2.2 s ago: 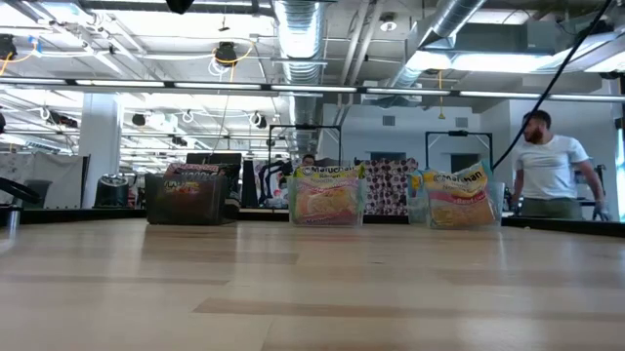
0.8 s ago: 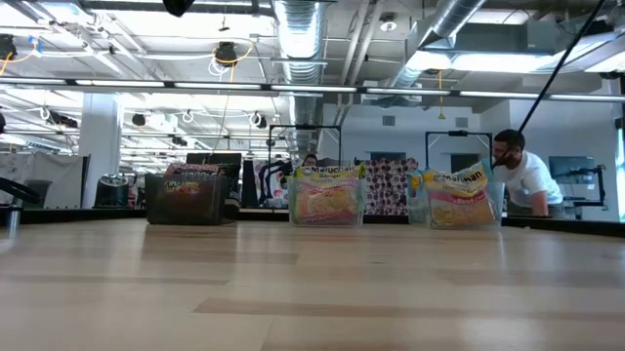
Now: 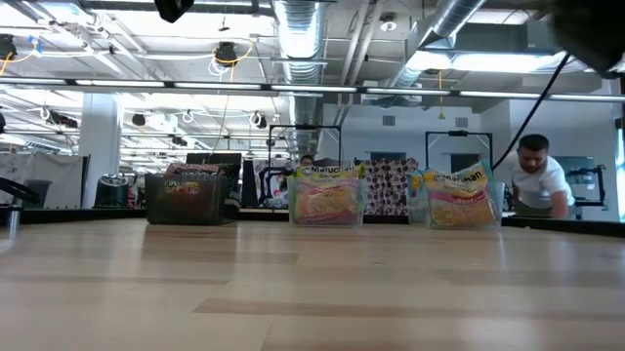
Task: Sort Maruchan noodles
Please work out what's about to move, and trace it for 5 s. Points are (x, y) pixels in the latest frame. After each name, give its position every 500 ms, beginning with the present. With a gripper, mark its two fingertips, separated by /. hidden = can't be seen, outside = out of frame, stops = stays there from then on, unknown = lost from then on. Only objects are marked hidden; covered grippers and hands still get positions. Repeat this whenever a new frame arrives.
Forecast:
black and red noodle packet: hidden (553, 164) (405, 114) (332, 84) (319, 79) (320, 84) (327, 90) (333, 92) (325, 89) (317, 83) (311, 78)
robot's left gripper: outside (221, 10)/outside (215, 24)/(223, 6) (207, 46)/(219, 31) (235, 75)/(249, 62) (264, 74)/(276, 60) (279, 75)/(290, 61) (282, 74)/(293, 59) (288, 66)/(299, 50) (284, 72)/(295, 56) (284, 72)/(295, 56)
robot's right gripper: outside (583, 134)/(582, 134) (384, 96)/(384, 96) (341, 68)/(341, 68) (326, 63)/(326, 63) (333, 75)/(333, 75) (337, 78)/(337, 78) (343, 80)/(343, 80) (336, 78)/(336, 78) (324, 68)/(324, 68) (317, 66)/(317, 66)

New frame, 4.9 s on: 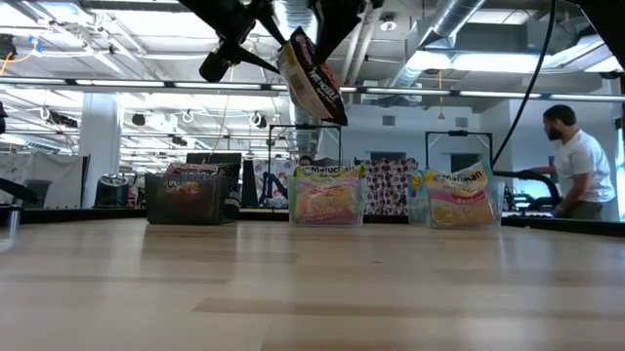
black and red noodle packet: (311, 78) (311, 78) (305, 84) (275, 109) (242, 101) (221, 102) (207, 132) (197, 145) (190, 149) (183, 152) (180, 157)
robot's left gripper: (284, 72)/(295, 56) (287, 67)/(292, 61) (288, 67)/(292, 61) (284, 72)/(284, 72) (255, 66)/(255, 66) (226, 65)/(226, 65) (214, 100)/(214, 100) (192, 117)/(192, 117) (187, 119)/(191, 118) (167, 125)/(176, 124) (164, 137)/(173, 136)
robot's right gripper: (318, 66)/(318, 66) (316, 66)/(316, 66) (317, 66)/(316, 65) (352, 55)/(347, 53) (385, 11)/(383, 12) (383, 16)/(383, 17) (382, 26)/(383, 26) (382, 25)/(383, 26) (377, 23)/(379, 24) stops

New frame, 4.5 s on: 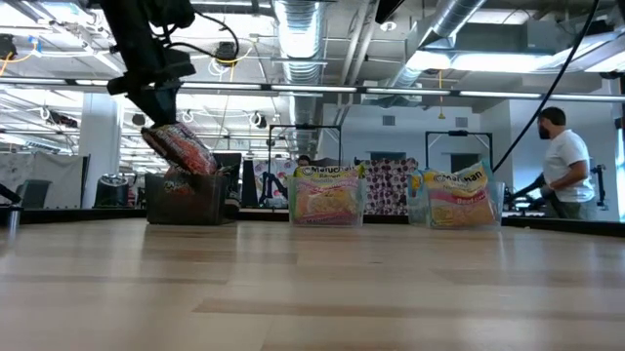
black and red noodle packet: (183, 152) (180, 157) (177, 162) (177, 162) (177, 163) (194, 166) (204, 166) (210, 168) stops
dark translucent plastic bin: (191, 199) (192, 199) (192, 199) (192, 199) (192, 199) (199, 199) (207, 199) stops
robot's left gripper: (167, 125)/(176, 124) (164, 137)/(173, 136) (167, 130)/(176, 130) (162, 126)/(171, 117) (147, 149)/(156, 142) (163, 171)/(173, 167) (176, 163)/(185, 160) (176, 175)/(186, 172) (177, 179)/(184, 176) (178, 166)/(185, 164) (219, 150)/(226, 144)

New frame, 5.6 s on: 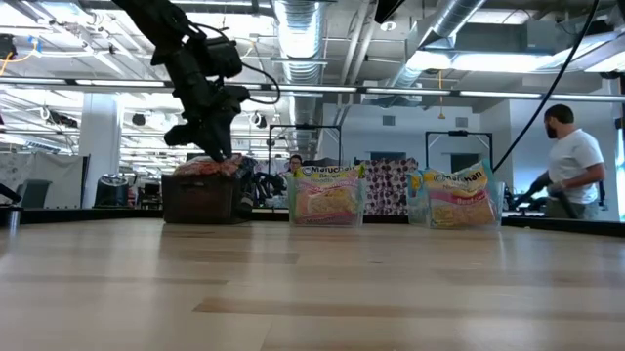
black and red noodle packet: (208, 173) (203, 176) (200, 187) stops
robot's left gripper: (221, 159)/(228, 154) (206, 171)/(213, 168) (209, 185)/(216, 182) (208, 166)/(215, 162) (218, 137)/(225, 134) (201, 167)/(209, 165) (206, 162)/(213, 159) (224, 127)/(230, 123) (232, 63)/(236, 56) (207, 72)/(207, 60) (170, 97)/(168, 84)
robot's right gripper: (375, 22)/(378, 23) (376, 22)/(378, 23) (376, 22)/(378, 23) (375, 22)/(378, 23) (375, 22)/(378, 23) (375, 22)/(378, 23) (375, 22)/(378, 23) (383, 6)/(385, 11) outside (429, 13)/(431, 22) (437, 45)/(439, 56)

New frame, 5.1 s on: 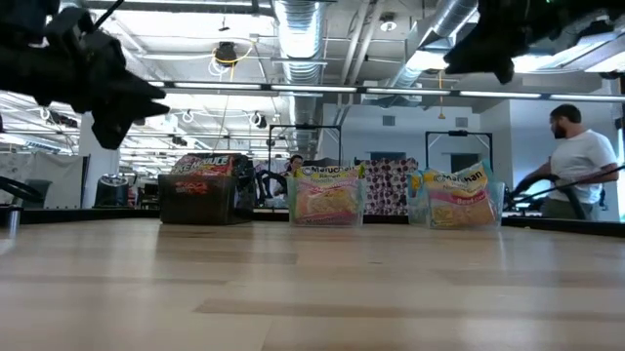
robot's left gripper: (168, 102)/(165, 91) (166, 109)/(162, 98) (162, 140)/(159, 130) (153, 130)/(144, 122) (157, 114)/(146, 109) (154, 132)/(145, 126) (155, 132)/(145, 127) (155, 89)/(145, 81) stops
robot's right gripper: (440, 53)/(441, 64) (460, 88)/(459, 100) (482, 93)/(476, 108) (488, 106)/(480, 114) stops

